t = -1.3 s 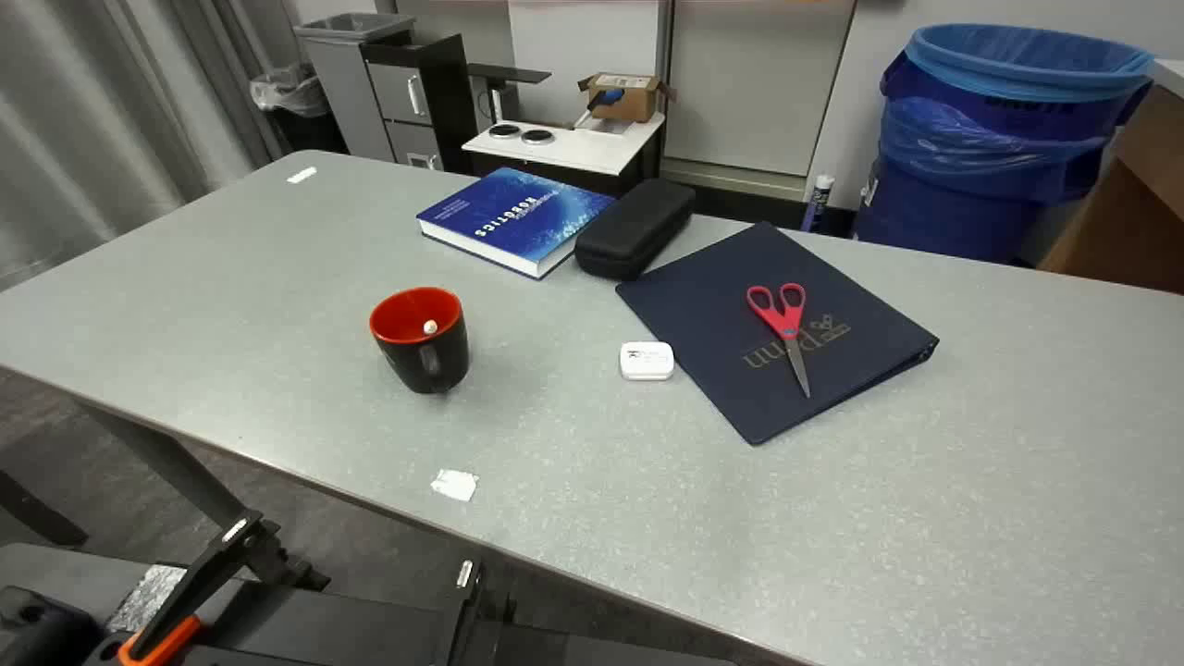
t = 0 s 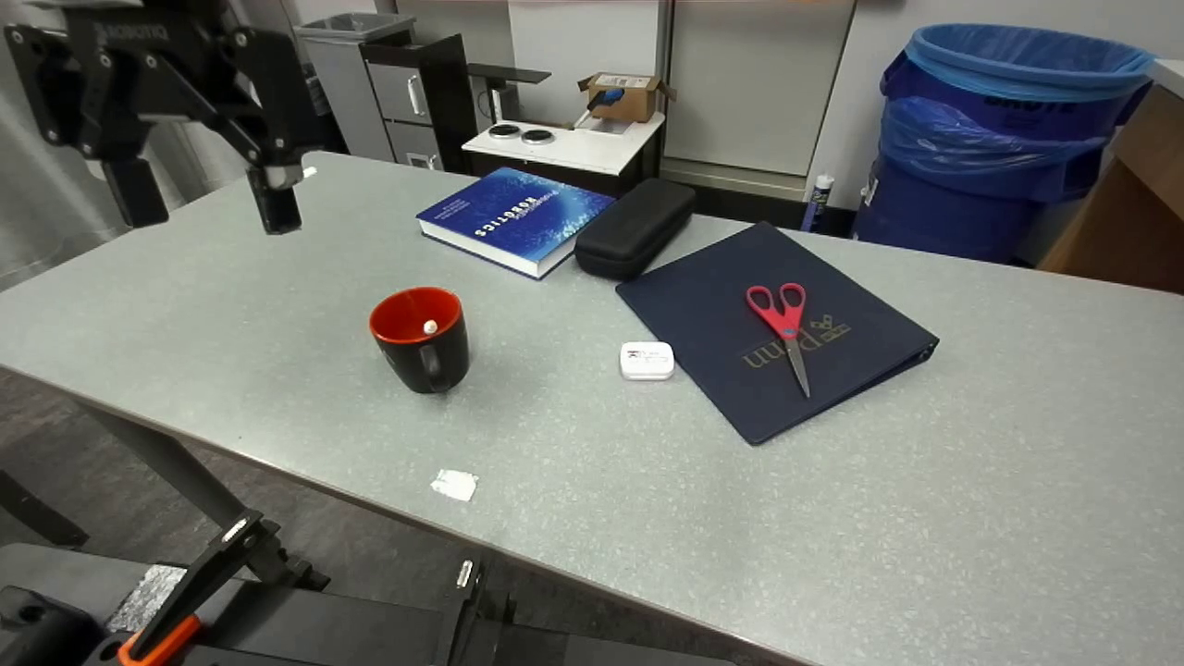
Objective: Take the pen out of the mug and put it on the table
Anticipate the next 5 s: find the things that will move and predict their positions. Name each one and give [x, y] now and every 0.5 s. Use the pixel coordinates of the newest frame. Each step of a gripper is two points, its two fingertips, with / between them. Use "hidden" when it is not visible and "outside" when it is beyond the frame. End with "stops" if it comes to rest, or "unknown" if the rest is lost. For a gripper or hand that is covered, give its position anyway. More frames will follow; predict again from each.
white and grey pen: [429, 340] [429, 340] [429, 340] [429, 340] [429, 340] [437, 310] [412, 250] [458, 277] [498, 309] [532, 340] [562, 366]
black mug with red interior: [420, 340] [420, 340] [420, 340] [420, 340] [417, 342] [436, 327] stops
black robot gripper: [150, 224]/[283, 231] [228, 265]/[350, 269] [302, 297]/[408, 299] [376, 324]/[463, 326] [414, 340]/[450, 342] [415, 323]/[431, 323] [372, 277]/[386, 275] [410, 309]/[424, 306] [444, 325]/[466, 328] [474, 334]/[505, 344] [500, 342]/[538, 359]

